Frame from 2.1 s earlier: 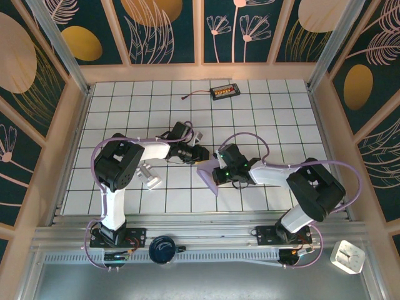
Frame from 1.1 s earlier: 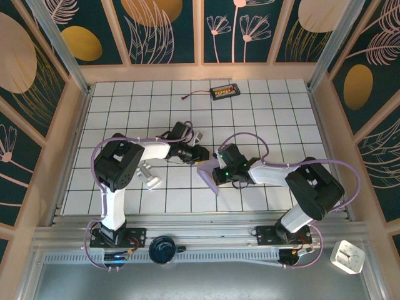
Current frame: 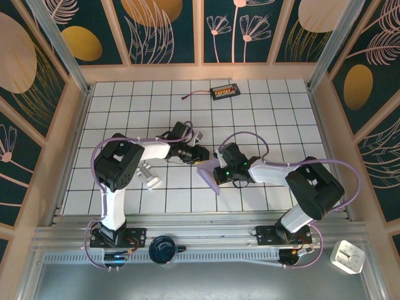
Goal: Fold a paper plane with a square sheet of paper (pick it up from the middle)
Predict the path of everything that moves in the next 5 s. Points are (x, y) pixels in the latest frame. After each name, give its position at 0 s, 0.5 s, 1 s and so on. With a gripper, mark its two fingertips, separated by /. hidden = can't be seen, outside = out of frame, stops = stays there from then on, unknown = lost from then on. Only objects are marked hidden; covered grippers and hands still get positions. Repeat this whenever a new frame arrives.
robot's left gripper: (205, 160)/(209, 159) (205, 160)/(209, 159) (206, 153)/(212, 151) (206, 162)/(206, 162) (209, 166)/(209, 166) (212, 159)/(212, 159) (212, 163)/(212, 163) (212, 163)/(212, 163) (212, 163)/(212, 163) (212, 163)/(212, 163) (210, 155)/(213, 155)

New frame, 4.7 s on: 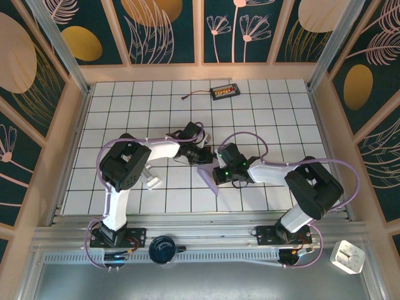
robot's left gripper: (212, 162)/(212, 162) (205, 158)/(205, 158) (210, 179)/(210, 179) (212, 178)/(212, 178) (209, 180)/(209, 180) (207, 181)/(207, 181) (211, 188)/(211, 188) (214, 189)/(214, 189) (214, 191)/(214, 191) (214, 191)/(214, 191) (203, 169)/(203, 169)

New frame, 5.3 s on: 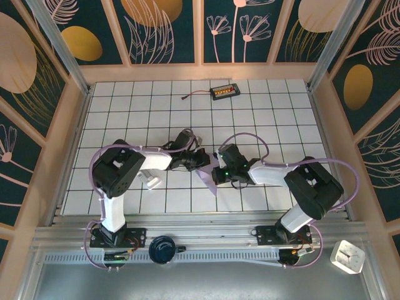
robot's left gripper: (209, 163)/(209, 163) (211, 163)/(211, 163) (211, 163)/(211, 163) (211, 163)/(211, 163) (211, 163)/(211, 163) (211, 163)/(211, 163) (208, 156)/(212, 155) (208, 184)/(208, 184) (215, 186)/(215, 186) (215, 190)/(215, 190) (214, 191)/(214, 191)

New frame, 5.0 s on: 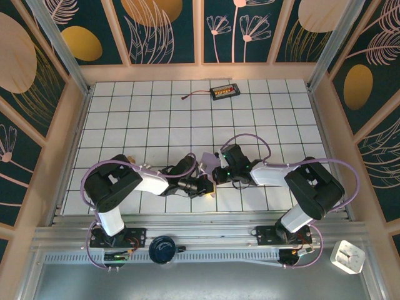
robot's left gripper: (214, 191)/(214, 191) (214, 193)/(214, 193) (214, 196)/(214, 196) (216, 192)/(216, 192) (214, 192)/(214, 192) (208, 187)/(208, 187) (209, 178)/(209, 178) (206, 177)/(206, 177) (203, 175)/(203, 175) stops
robot's right gripper: (214, 176)/(214, 176) (214, 176)/(214, 176) (214, 176)/(214, 176) (214, 176)/(214, 176) (214, 177)/(214, 177) (214, 177)/(214, 177) (214, 176)/(214, 176) (214, 176)/(214, 176) (214, 176)/(214, 176) (216, 176)/(218, 176) (209, 183)/(209, 183)

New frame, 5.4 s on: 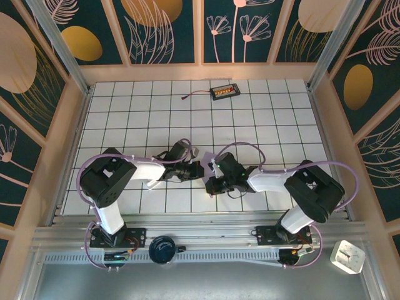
robot's left gripper: (203, 175)/(203, 175) (203, 175)/(203, 175) (203, 175)/(203, 175) (203, 175)/(203, 175) (203, 174)/(203, 174) (196, 167)/(197, 166) (190, 161)/(194, 160) (194, 161)/(199, 159) (191, 163)/(198, 161) (189, 173)/(197, 170) (193, 176)/(201, 172)
robot's right gripper: (207, 189)/(207, 189) (208, 196)/(208, 196) (214, 196)/(214, 196) (209, 191)/(209, 191) (210, 191)/(210, 191) (212, 191)/(212, 191) (222, 188)/(222, 188) (223, 178)/(223, 178) (218, 166)/(218, 166) (216, 165)/(216, 165) (217, 168)/(217, 168)

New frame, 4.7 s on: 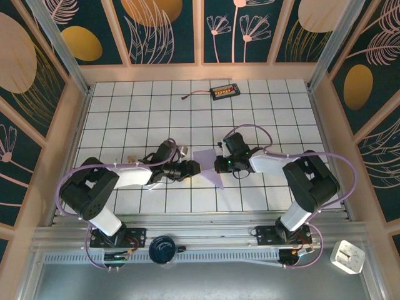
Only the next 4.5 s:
robot's left gripper: (193, 174)/(200, 171) (195, 174)/(202, 170) (197, 172)/(204, 168) (200, 167)/(205, 164) (201, 166)/(202, 166) (199, 167)/(199, 167) stops
robot's right gripper: (216, 167)/(216, 167) (217, 168)/(217, 168) (216, 168)/(216, 168) (216, 168)/(216, 168) (216, 168)/(217, 168) (205, 172)/(211, 170) (205, 179)/(213, 176) (205, 176)/(211, 174) (206, 175)/(209, 174) (207, 175)/(207, 175)

